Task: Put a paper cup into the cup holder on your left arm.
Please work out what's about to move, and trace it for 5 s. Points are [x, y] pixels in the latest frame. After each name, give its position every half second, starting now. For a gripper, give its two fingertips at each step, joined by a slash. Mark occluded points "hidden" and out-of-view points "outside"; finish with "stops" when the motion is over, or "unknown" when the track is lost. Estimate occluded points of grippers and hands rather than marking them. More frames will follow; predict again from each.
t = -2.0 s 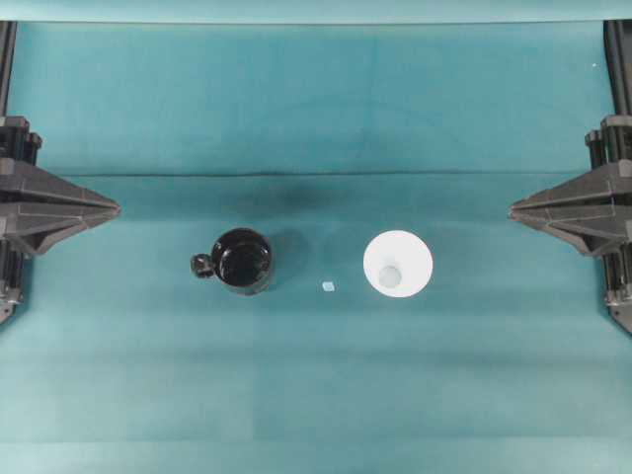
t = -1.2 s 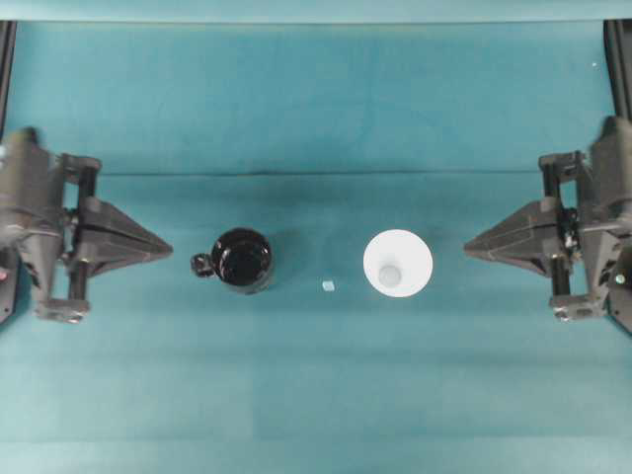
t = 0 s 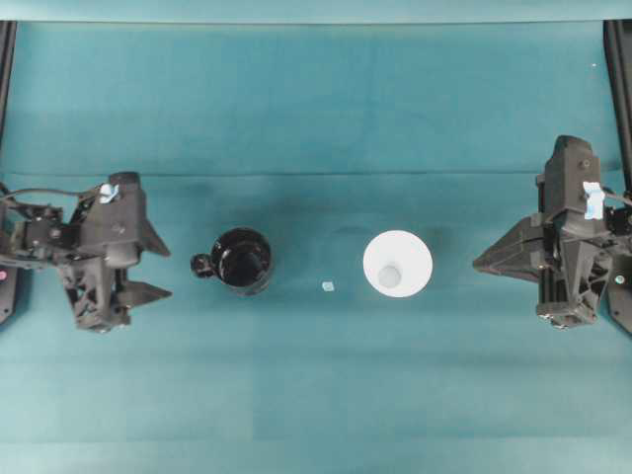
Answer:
black cup holder with handle: [239, 261] [239, 261] [239, 261] [240, 256] [257, 259] [311, 256] [314, 257] [316, 259] [319, 261] stops
robot's left gripper: [171, 249]/[171, 297] [195, 231]/[201, 285] [212, 232]/[218, 286] [213, 250]/[215, 268] [229, 252]/[231, 270] [285, 247]/[286, 266] [289, 250]/[291, 268] [291, 253]/[292, 271] [295, 254]/[296, 272] [295, 254]/[297, 272] [295, 238]/[298, 289]

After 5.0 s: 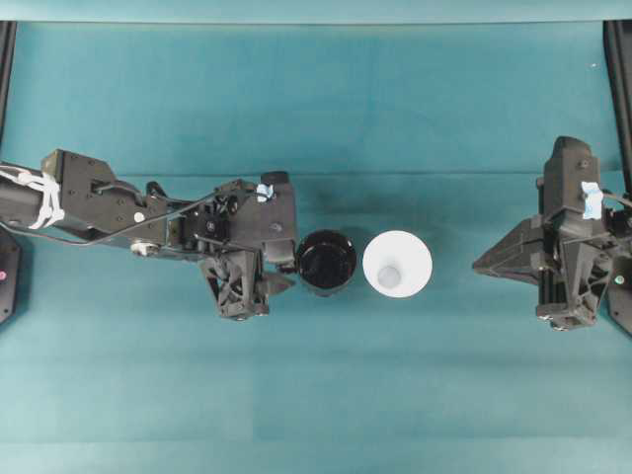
white paper cup: [398, 264] [398, 264] [398, 264] [398, 264] [398, 264] [398, 264] [398, 264] [412, 262] [385, 230] [359, 237] [339, 243]
robot's left gripper: [295, 238]/[298, 289] [290, 238]/[293, 290] [266, 230]/[269, 284] [245, 249]/[244, 304] [245, 249]/[244, 304] [245, 249]/[244, 304] [242, 250]/[241, 305] [239, 250]/[238, 305] [239, 250]/[238, 305] [239, 250]/[238, 305] [239, 245]/[240, 300]
robot's right gripper: [483, 266]/[483, 265] [481, 267]/[481, 266] [466, 274]/[468, 258] [424, 264]/[442, 205] [406, 257]/[428, 201] [403, 271]/[423, 217] [405, 254]/[410, 241] [420, 241]/[420, 241] [393, 209]/[393, 209] [356, 218]/[356, 218] [354, 222]/[354, 222]

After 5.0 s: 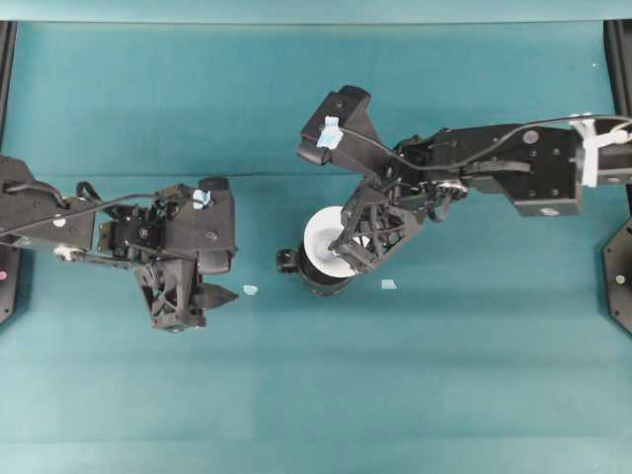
white paper cup: [339, 243] [334, 247] [336, 254] stops
robot's right gripper: [354, 222]/[354, 222] [350, 230]/[350, 230] [356, 236]/[356, 236] [357, 239]/[358, 237] [341, 254]/[361, 223] [340, 257]/[372, 207] [333, 264]/[360, 213] [369, 277]/[391, 224] [377, 301]/[390, 241] [399, 303]/[411, 243] [413, 307]/[422, 246]

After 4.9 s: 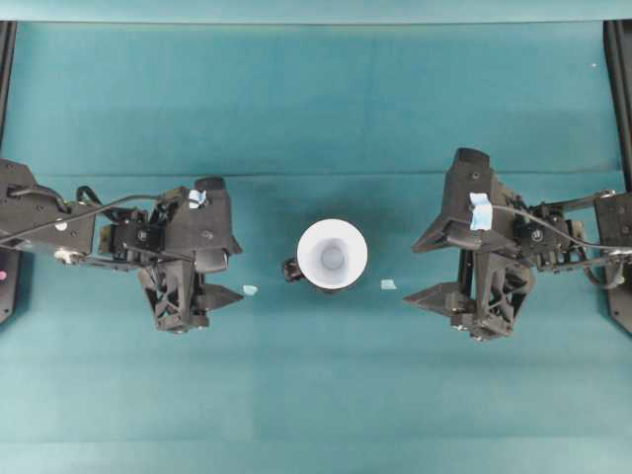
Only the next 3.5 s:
robot's left gripper: [243, 247]/[244, 301] [239, 248]/[242, 302] [237, 248]/[240, 302] [217, 239]/[218, 295] [227, 236]/[228, 293] stops

